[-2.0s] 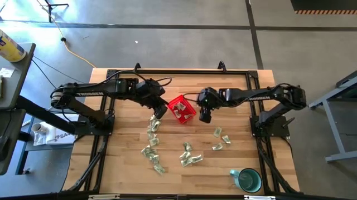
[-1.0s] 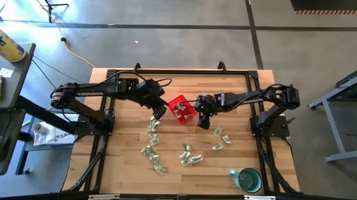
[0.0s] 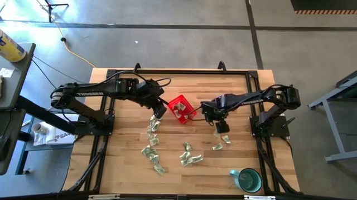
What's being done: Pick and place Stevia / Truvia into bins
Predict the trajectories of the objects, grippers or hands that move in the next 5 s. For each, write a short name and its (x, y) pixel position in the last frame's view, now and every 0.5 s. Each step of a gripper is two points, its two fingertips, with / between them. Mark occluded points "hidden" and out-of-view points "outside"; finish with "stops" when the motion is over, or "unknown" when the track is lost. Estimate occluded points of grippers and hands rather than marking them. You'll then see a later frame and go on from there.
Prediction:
sweetener packet 1: (218, 132) hidden hidden hidden (178, 112) stops
robot's left gripper: (163, 105)/(166, 108) (163, 103)/(166, 107) (163, 103)/(166, 107) (159, 104)/(162, 108) (148, 109)/(151, 113) (148, 109)/(151, 113) (153, 109)/(156, 113) (149, 117)/(153, 120) (149, 115)/(153, 117) (151, 116)/(155, 118) (152, 112)/(152, 112)
robot's right gripper: (218, 125)/(216, 117) (216, 136)/(214, 128) (220, 134)/(219, 128) (207, 119)/(207, 119) (183, 110)/(183, 108) (202, 117)/(202, 108) (225, 137)/(229, 129) (224, 137)/(229, 129) (221, 133)/(227, 126) stops

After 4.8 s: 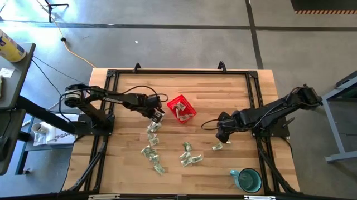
sweetener packet 6: (155, 119) (157, 113) hidden (178, 107) stops
sweetener packet 7: (161, 116) (161, 116) (161, 116) (161, 116) hidden hidden hidden hidden hidden (181, 109) (181, 109)
robot's left gripper: (152, 113)/(153, 114) (158, 102)/(158, 102) (178, 104)/(179, 105) (161, 100)/(167, 107) (155, 111)/(160, 116) (158, 112)/(163, 116) (159, 108)/(159, 108) (179, 102)/(180, 103) (169, 100)/(174, 106) (153, 98)/(158, 102) (154, 97)/(159, 101)
robot's right gripper: (221, 132)/(227, 125) (220, 130)/(226, 123) (218, 130)/(224, 123) (218, 130)/(224, 122) (218, 128)/(224, 121) (218, 129)/(224, 121) (218, 129)/(224, 121) (221, 130)/(227, 123) (229, 134)/(234, 126) (226, 139)/(231, 131) (225, 141)/(232, 135)

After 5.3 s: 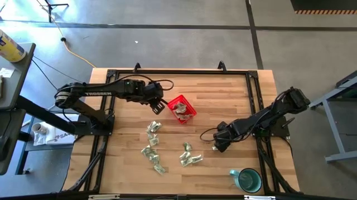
sweetener packet 8: (152, 125) (152, 125) hidden hidden hidden hidden hidden (179, 110) stops
robot's left gripper: (154, 96)/(158, 101) (145, 102)/(149, 106) (142, 117)/(146, 120) (147, 118)/(151, 121) (147, 123)/(151, 127) (149, 114)/(149, 114) (172, 100)/(172, 100) (162, 106)/(166, 112) (155, 117)/(157, 122) (151, 121)/(152, 125) (159, 119)/(159, 120)
robot's right gripper: (226, 140)/(229, 137) (203, 114)/(203, 113) (185, 109)/(188, 105) (203, 107)/(211, 98) (206, 113)/(214, 104) (206, 112)/(214, 103) (213, 110)/(221, 101) (217, 109)/(225, 100) (213, 112)/(220, 103) stops

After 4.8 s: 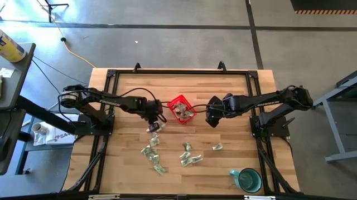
sweetener packet 3: (218, 147) (218, 147) (218, 147) (218, 147) (218, 147) (218, 147) hidden hidden (199, 127) (189, 113) (188, 113)
sweetener packet 9: (160, 127) (162, 124) (158, 127) hidden hidden (182, 114) stops
robot's left gripper: (158, 120)/(158, 120) (160, 120)/(160, 121) (162, 117)/(161, 125) (164, 120)/(164, 123) (169, 113)/(169, 114) (180, 106)/(182, 113) (161, 103)/(164, 111) (153, 110)/(156, 115) (139, 121)/(142, 123) (148, 122)/(152, 126) (152, 123)/(155, 130)
robot's right gripper: (212, 114)/(220, 105) (213, 113)/(221, 104) (215, 114)/(223, 105) (215, 114)/(223, 105) (219, 118)/(227, 109) (226, 140)/(229, 128) (220, 155)/(218, 143) (216, 148)/(216, 140) (203, 131)/(203, 131) (186, 113)/(187, 108) (199, 111)/(201, 101)

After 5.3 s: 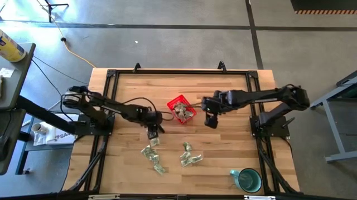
sweetener packet 4: (197, 159) (197, 159) (197, 159) (197, 159) (196, 158) hidden (182, 108) stops
sweetener packet 11: hidden (151, 132) (151, 132) (151, 132) (151, 132) (151, 132) (151, 132) (151, 132) hidden (175, 106) (175, 107)
robot's left gripper: (155, 123)/(157, 128) (163, 112)/(163, 112) (170, 107)/(171, 112) (147, 119)/(149, 124) (143, 120)/(144, 125) (141, 118)/(142, 123) (144, 119)/(146, 123) (152, 126)/(151, 131) (153, 127)/(151, 135) (160, 106)/(160, 107) (177, 101)/(176, 108)
robot's right gripper: (207, 116)/(210, 107) (218, 119)/(224, 112) (211, 130)/(213, 121) (203, 158)/(200, 149) (198, 162)/(198, 152) (195, 143)/(195, 142) (186, 112)/(188, 109) (194, 118)/(198, 109) (199, 123)/(204, 110) (211, 117)/(217, 106) (214, 117)/(221, 106)

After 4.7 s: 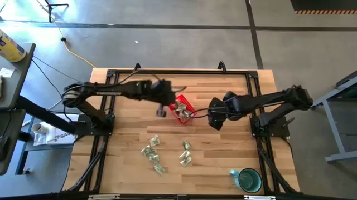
sweetener packet 5: (187, 145) (187, 145) (187, 145) hidden (186, 145) hidden hidden hidden (182, 112) stops
robot's left gripper: (174, 101)/(174, 101) (167, 101)/(168, 111) (142, 114)/(146, 122) (139, 117)/(141, 125) (139, 116)/(140, 124) (139, 116)/(140, 124) (138, 114)/(139, 123) (143, 126)/(143, 134) (153, 137)/(154, 144) (154, 138)/(156, 145) (152, 128)/(152, 129)
robot's right gripper: (214, 115)/(221, 104) (211, 121)/(216, 109) (190, 143)/(192, 131) (185, 142)/(193, 133) (185, 145)/(194, 137) (191, 141)/(196, 136) (194, 114)/(194, 113) (179, 108)/(185, 105) (193, 124)/(202, 117) (202, 129)/(209, 120) (204, 126)/(212, 117)

